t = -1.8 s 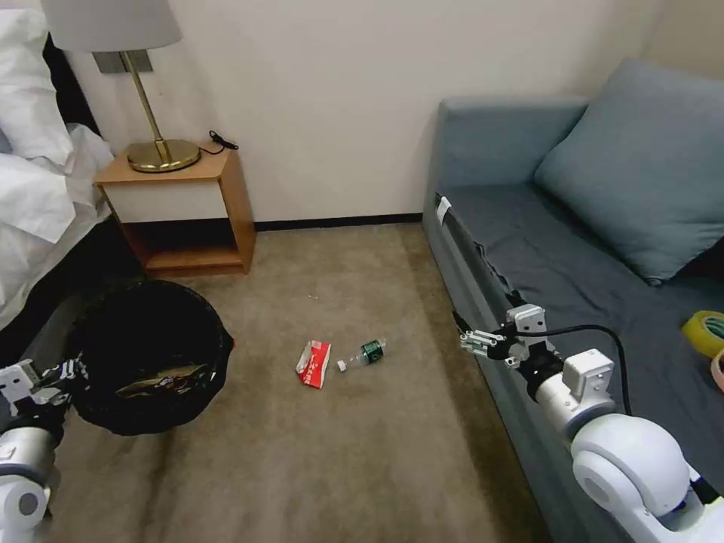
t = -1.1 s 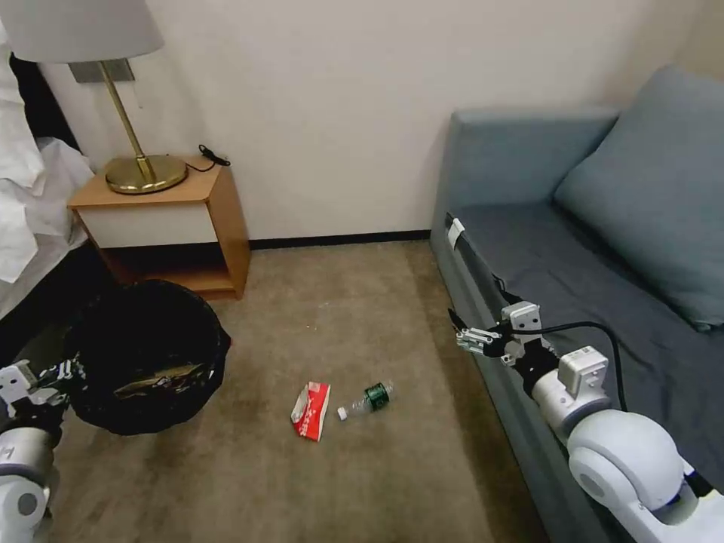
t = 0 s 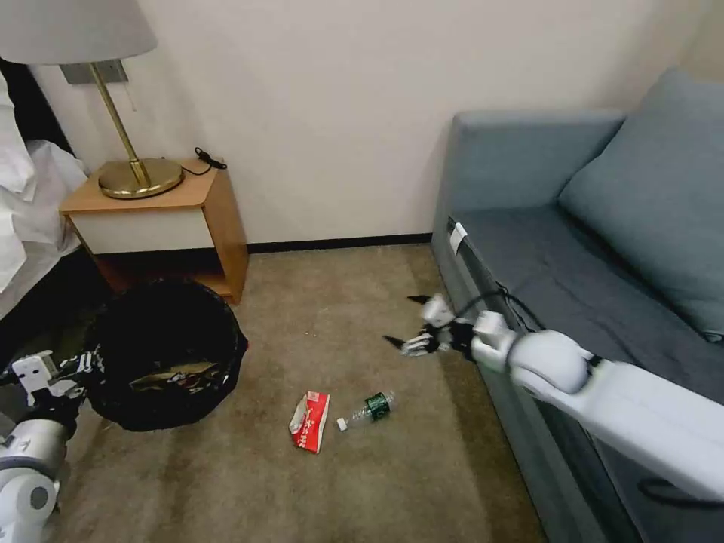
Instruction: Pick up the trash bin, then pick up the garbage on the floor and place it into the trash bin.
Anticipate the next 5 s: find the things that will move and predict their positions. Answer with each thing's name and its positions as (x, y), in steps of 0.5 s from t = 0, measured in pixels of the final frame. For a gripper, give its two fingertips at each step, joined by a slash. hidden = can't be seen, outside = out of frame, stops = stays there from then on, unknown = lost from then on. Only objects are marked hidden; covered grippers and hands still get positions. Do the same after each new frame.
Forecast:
trash bin with black liner: (165, 354) (153, 360) (142, 366) (136, 369) (127, 371) (119, 375) (113, 378) (111, 382) (111, 386) (140, 388) (172, 391)
clear plastic bottle with green label: (369, 411) (369, 411) (369, 411) (369, 411) (369, 411) (369, 412) (368, 414) (366, 403) (363, 389) (318, 278) (210, 241)
robot's left gripper: (98, 338)/(100, 337) (79, 350)/(81, 349) (67, 357)/(69, 356) (68, 357)/(70, 356) (54, 361)/(57, 360) (44, 367)/(47, 366) (38, 370)/(41, 368) (29, 375)/(32, 374) (34, 377)/(37, 376) (68, 376)/(71, 375) (113, 375)/(116, 374)
robot's right gripper: (409, 299)/(386, 337) (373, 345)/(373, 382) (363, 360)/(365, 394) (364, 380)/(370, 414) (367, 385)/(373, 418) (368, 392)/(375, 426) (370, 397)/(375, 424) (368, 408)/(370, 417) (367, 386)/(367, 392) (320, 276)/(318, 282) (234, 227)/(229, 235)

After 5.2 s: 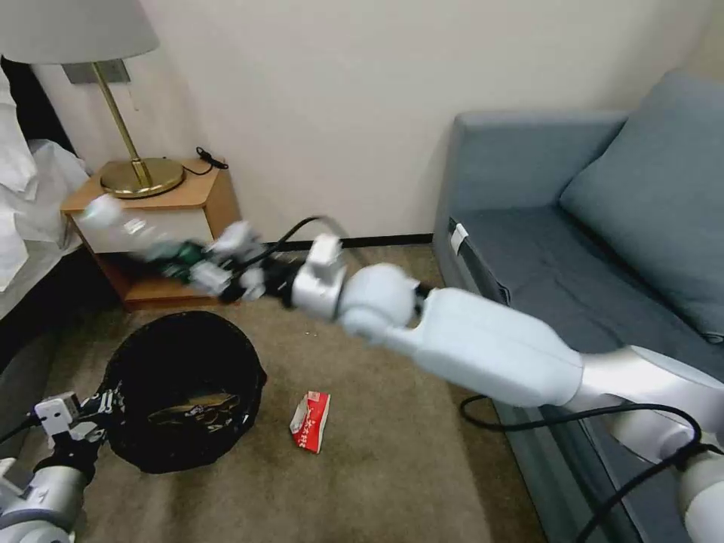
trash bin with black liner: (183, 391) (187, 388) (182, 390) (167, 392) (148, 395) (134, 398) (118, 400) (110, 400) (104, 400) (99, 398) (98, 399)
clear plastic bottle with green label: (152, 244) (137, 335) (160, 366) (167, 391) (164, 393) (155, 392) (139, 395) (133, 397) (129, 396) stops
robot's left gripper: (120, 374)/(123, 373) (127, 370)/(130, 369) (120, 374)/(123, 373) (102, 379)/(104, 378) (78, 383)/(81, 382) (62, 385)/(65, 384) (38, 390)/(41, 389) (36, 390)/(39, 389) (31, 389)/(34, 388) (26, 386)/(29, 385) (25, 390)/(27, 389)
robot's right gripper: (165, 259)/(159, 267) (152, 350)/(148, 360) (187, 369)/(184, 377) (184, 358)/(171, 393) (190, 322)/(163, 378) (258, 291)/(223, 327) (285, 352)/(256, 384) (312, 390)/(285, 420) (309, 403)/(279, 427) (320, 405)/(292, 428) (319, 408)/(306, 419)

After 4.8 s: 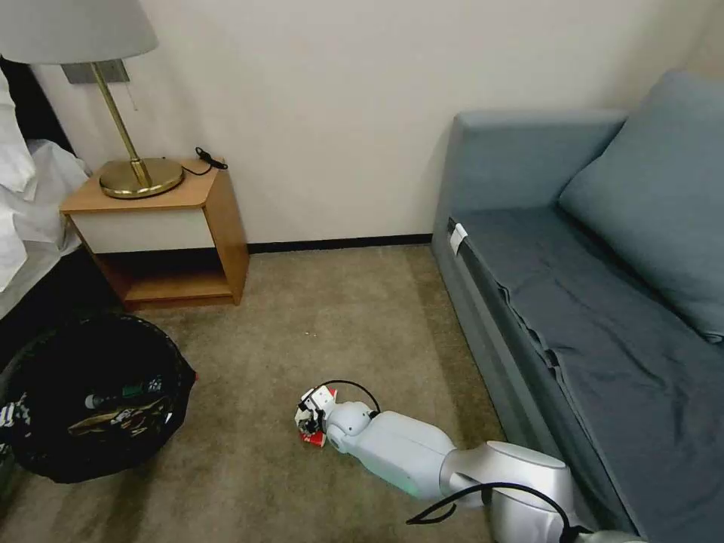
trash bin with black liner: (97, 397) (100, 402) (106, 400) (126, 395) (155, 392) (186, 392) (212, 391) (212, 389) (219, 388) (230, 391) (236, 396)
clear plastic bottle with green label: (126, 394) (127, 397) (131, 395) (148, 390) hidden hidden hidden hidden hidden (253, 397) (255, 407)
crumpled red and white carton: (316, 416) (316, 408) (309, 393) (310, 337) (278, 314) (219, 330) (176, 347) (199, 372) (225, 414) (238, 416) (242, 420)
robot's left gripper: (25, 387)/(28, 386) (25, 391)/(28, 390) (32, 389)/(34, 388) (50, 383)/(52, 382) (85, 375)/(88, 374) (130, 370)/(132, 369) (154, 375)/(156, 375) (155, 374)/(157, 373) (161, 374)/(163, 373) (171, 376)/(173, 375) (181, 386)/(182, 385)
robot's right gripper: (321, 407)/(302, 423) (315, 411)/(311, 415) (301, 406)/(301, 406) (319, 351)/(318, 351) (316, 269)/(316, 269) (214, 296)/(213, 296) (195, 367)/(194, 367) (209, 383)/(206, 388) (242, 351)/(220, 385) (338, 249)/(296, 282) (433, 220)/(381, 247)

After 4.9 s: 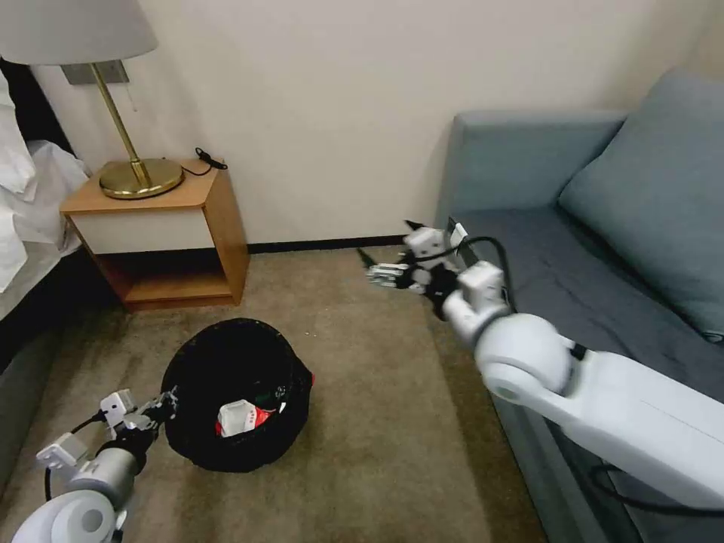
trash bin with black liner: (236, 395) (234, 403) (231, 410) (229, 415) (226, 421) stops
clear plastic bottle with green label: (256, 405) (254, 413) (251, 420) (248, 425) (244, 431) stops
crumpled red and white carton: (242, 419) (240, 424) (239, 428) stops
robot's left gripper: (179, 384)/(181, 383) (176, 397)/(178, 396) (171, 404)/(186, 392) (155, 422)/(191, 398) (114, 404)/(165, 386) (166, 345)/(220, 339) (168, 347)/(228, 343) (154, 338)/(217, 335) stops
robot's right gripper: (413, 223)/(364, 251) (495, 240)/(436, 259) (564, 287)/(497, 294) (587, 319)/(519, 322) (598, 329)/(529, 326) (653, 344)/(573, 334) (657, 340)/(576, 328) (649, 330)/(569, 320) stops

